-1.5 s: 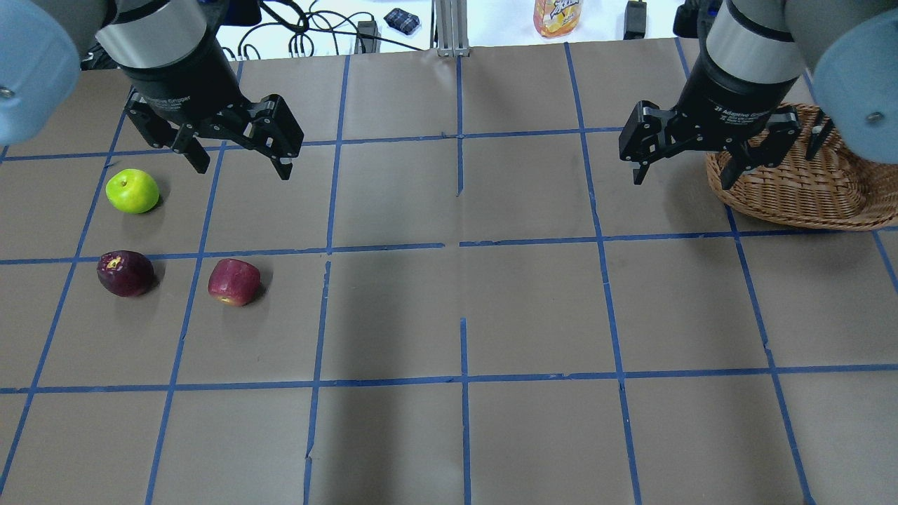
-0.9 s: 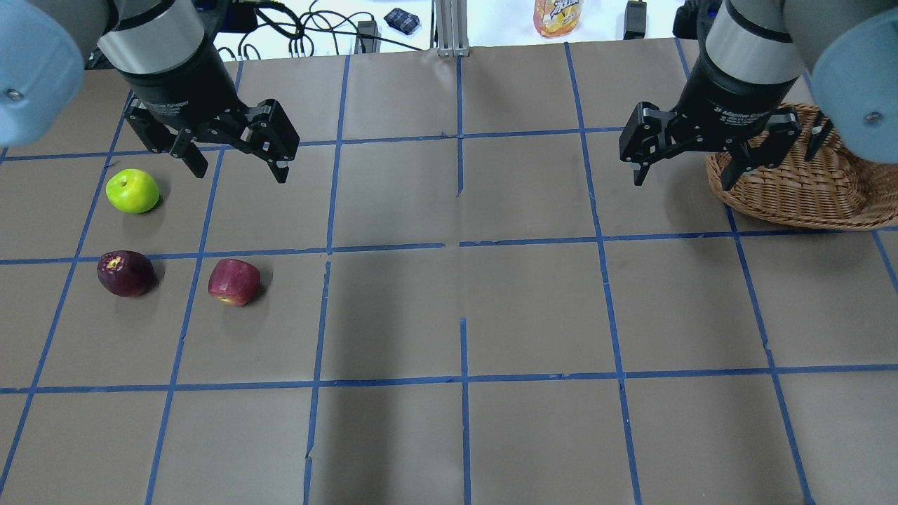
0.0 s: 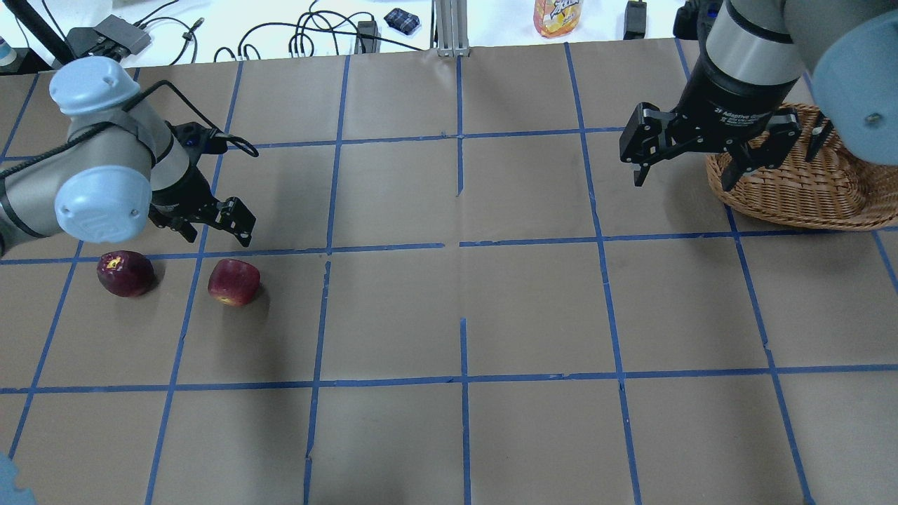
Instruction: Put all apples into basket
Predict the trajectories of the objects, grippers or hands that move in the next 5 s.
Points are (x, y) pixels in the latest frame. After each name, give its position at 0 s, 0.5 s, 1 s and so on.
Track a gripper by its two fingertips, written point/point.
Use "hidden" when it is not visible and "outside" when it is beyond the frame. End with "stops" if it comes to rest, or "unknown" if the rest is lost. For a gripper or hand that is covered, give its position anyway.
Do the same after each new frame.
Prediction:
red apple: (234, 282) (234, 282) (233, 283) (253, 275) (316, 250) (394, 240) (453, 250) (473, 254) (477, 254) stops
robot's left gripper: (196, 237)/(246, 241) (214, 261)/(261, 265) (214, 280)/(260, 284) (215, 285)/(257, 288) (253, 246)/(294, 246) (388, 247)/(430, 237) (441, 259)/(483, 252) (441, 246)/(492, 238) (347, 217)/(401, 212) (179, 209)/(237, 212) (96, 228)/(148, 234)
robot's right gripper: (640, 180)/(720, 185) (639, 182)/(719, 186) (639, 182)/(720, 186) (640, 182)/(720, 186) (640, 182)/(720, 186) (640, 183)/(720, 188) (640, 184)/(721, 189) (635, 181)/(714, 187) (615, 174)/(686, 179) (554, 180)/(616, 184) (474, 210)/(529, 212)

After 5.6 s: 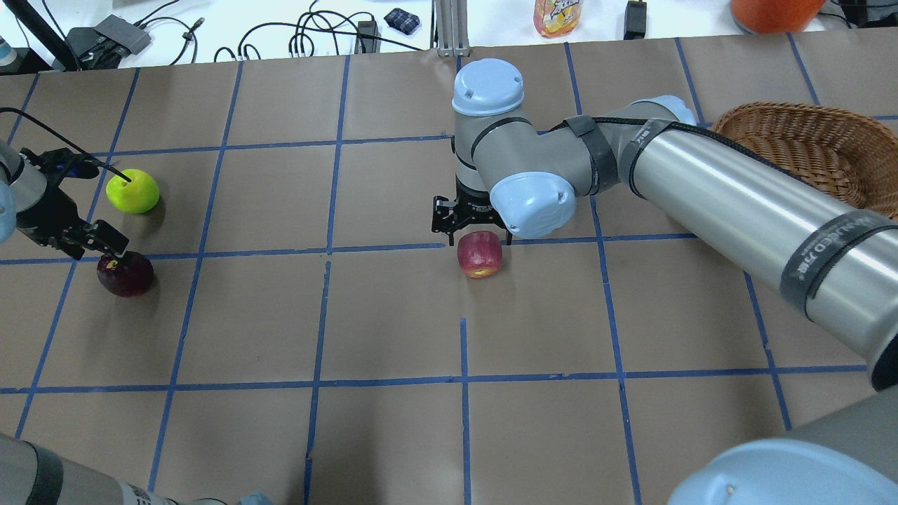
red apple: (480, 254) (482, 246) (484, 238) (488, 227) (579, 162) (713, 137) (810, 144) (880, 160) (867, 163) stops
dark purple apple: (126, 274) (122, 264) (119, 254) (118, 241) (247, 213) (391, 232) (449, 244) (464, 248) stops
robot's left gripper: (83, 256)/(128, 260) (103, 265)/(145, 269) (108, 276)/(148, 278) (102, 244)/(142, 249) (225, 210)/(269, 211) (383, 235)/(429, 229) (441, 254)/(485, 248) (437, 239)/(486, 231) (324, 196)/(378, 184) (159, 179)/(208, 180) (111, 193)/(155, 199)
robot's right gripper: (455, 241)/(507, 241) (456, 252)/(507, 251) (460, 258)/(502, 257) (466, 228)/(511, 229) (551, 157)/(600, 163) (690, 128)/(741, 132) (824, 143)/(875, 138) (862, 158)/outside (855, 156)/outside (825, 138)/(884, 131) (671, 122)/(731, 124)

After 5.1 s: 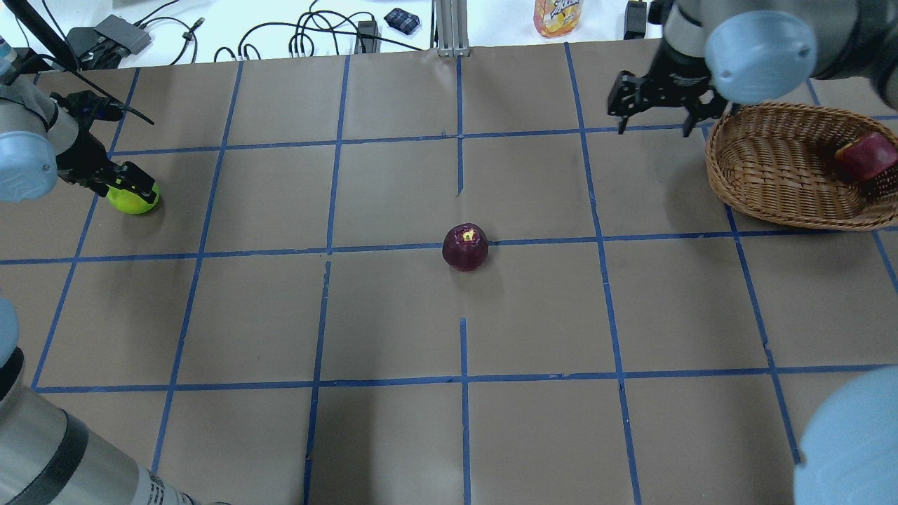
dark purple apple: (464, 247) (464, 247) (464, 247) (464, 247) (464, 247) (464, 246) (471, 229) (528, 188) (662, 144) (786, 146) (819, 156)
green apple: (132, 191) (132, 191) (131, 191) (130, 191) (128, 188) (148, 158) (208, 160) (293, 179) (392, 191) (462, 215) (467, 219)
robot's left gripper: (108, 192)/(152, 198) (104, 181)/(147, 188) (107, 182)/(148, 189) (111, 190)/(150, 198) (116, 189)/(151, 197) (134, 157)/(172, 163) (192, 161)/(237, 163) (285, 187)/(333, 185) (390, 198)/(438, 192) (441, 221)/(485, 214) (443, 223)/(491, 216)
robot's right gripper: (628, 129)/(688, 132) (501, 174)/(557, 181) (459, 209)/(512, 216) (446, 226)/(496, 234) (438, 240)/(488, 247) (441, 247)/(488, 253) (442, 233)/(486, 239) (517, 174)/(564, 183) (668, 139)/(719, 141) (768, 147)/(819, 142) (807, 158)/(856, 151)

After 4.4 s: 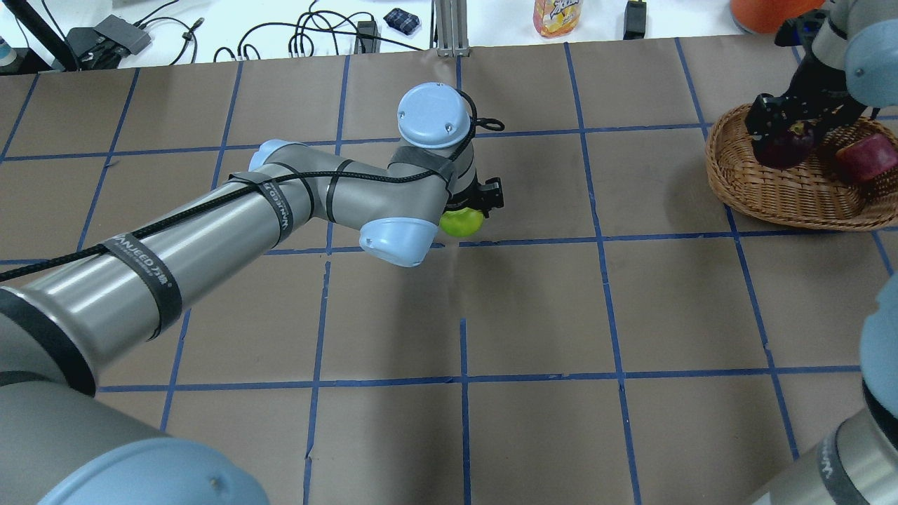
dark purple apple: (782, 144) (815, 155) (829, 165) (820, 171) (820, 173) hidden hidden (824, 171) stops
robot's left gripper: (439, 219)/(483, 212) (443, 225)/(491, 218) (441, 190)/(493, 181) (343, 153)/(403, 149) (229, 152)/(302, 153) (190, 156)/(268, 161) (164, 149)/(240, 152) (174, 132)/(250, 134) (176, 146)/(252, 149) (191, 158)/(265, 158) (192, 158)/(266, 156)
robot's right gripper: (758, 145)/(809, 141) (804, 157)/(854, 150) (820, 164)/(874, 156) (822, 146)/(882, 137) (693, 127)/(752, 122) (562, 139)/(616, 150) (481, 175)/(531, 189) (453, 207)/(502, 218) (448, 215)/(495, 226) (447, 221)/(494, 231) (447, 222)/(490, 232)

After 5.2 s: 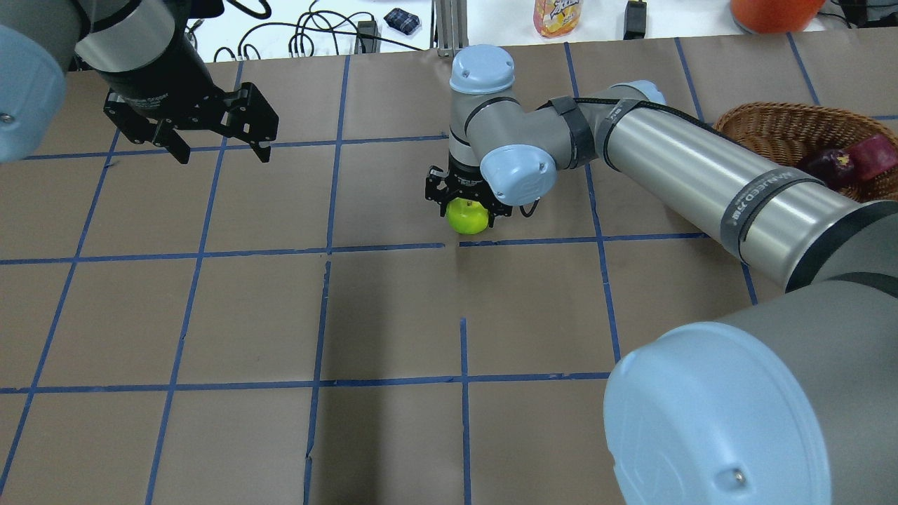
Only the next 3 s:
green apple: (467, 212) (547, 160) (631, 127) (719, 124) (763, 131) (761, 141) (751, 149)
robot's right gripper: (448, 214)/(490, 224) (498, 155)/(545, 166) (623, 122)/(674, 131) (725, 130)/(778, 131) (748, 136)/(799, 134) (756, 146)/(812, 144) (779, 149)/(840, 150)

